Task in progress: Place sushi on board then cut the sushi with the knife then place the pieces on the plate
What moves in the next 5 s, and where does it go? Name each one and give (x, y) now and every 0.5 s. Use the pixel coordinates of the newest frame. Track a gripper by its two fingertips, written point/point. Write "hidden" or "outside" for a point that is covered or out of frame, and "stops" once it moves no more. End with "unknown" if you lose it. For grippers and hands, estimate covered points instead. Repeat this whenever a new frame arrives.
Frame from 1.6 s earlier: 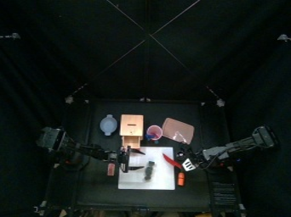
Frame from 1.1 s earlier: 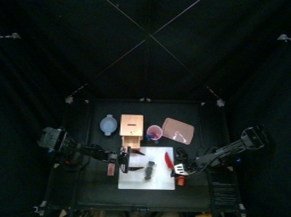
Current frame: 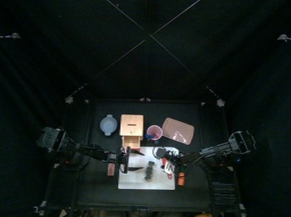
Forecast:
dark green sushi piece: (151, 164) (154, 162) (156, 161) (159, 159) (171, 132) (171, 127) stops
left gripper: (145, 155)/(143, 168) (140, 152)/(139, 164) (135, 149)/(136, 161) (131, 146)/(132, 158) stops
right gripper: (161, 168)/(170, 166) (160, 166)/(166, 163) (159, 163)/(163, 159) (157, 161)/(159, 156) (170, 134)/(172, 129) (170, 129)/(172, 124) (169, 135)/(172, 129) (161, 158)/(163, 152) (151, 171)/(152, 165) stops

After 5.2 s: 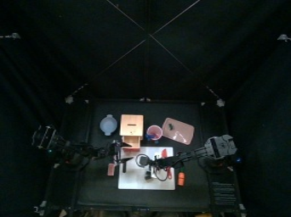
dark green sushi piece: (151, 169) (159, 154) (168, 139) (175, 128) stops
dark green sushi piece: (149, 174) (149, 174) (149, 174) (149, 174) (149, 174) (149, 174) (149, 174) (150, 173) (153, 172) (162, 159) (172, 140)
right gripper: (150, 171)/(151, 166) (158, 156)/(160, 152) (167, 142)/(169, 137) (174, 131)/(177, 125) (162, 162)/(164, 157) (149, 174)/(151, 168) (147, 175)/(149, 170) (149, 175)/(150, 171) (153, 174)/(154, 170) (162, 161)/(163, 156) (172, 142)/(173, 138)

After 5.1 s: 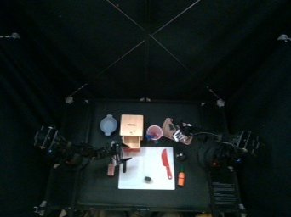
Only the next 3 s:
dark green sushi piece: (148, 179) (148, 179) (148, 179) (148, 179) (151, 177) (175, 148) (183, 136)
right gripper: (175, 137)/(176, 132) (169, 146)/(171, 140) (151, 180)/(153, 174) (147, 182)/(148, 176) (150, 179)/(151, 175) (175, 150)/(176, 146) (182, 138)/(184, 134)

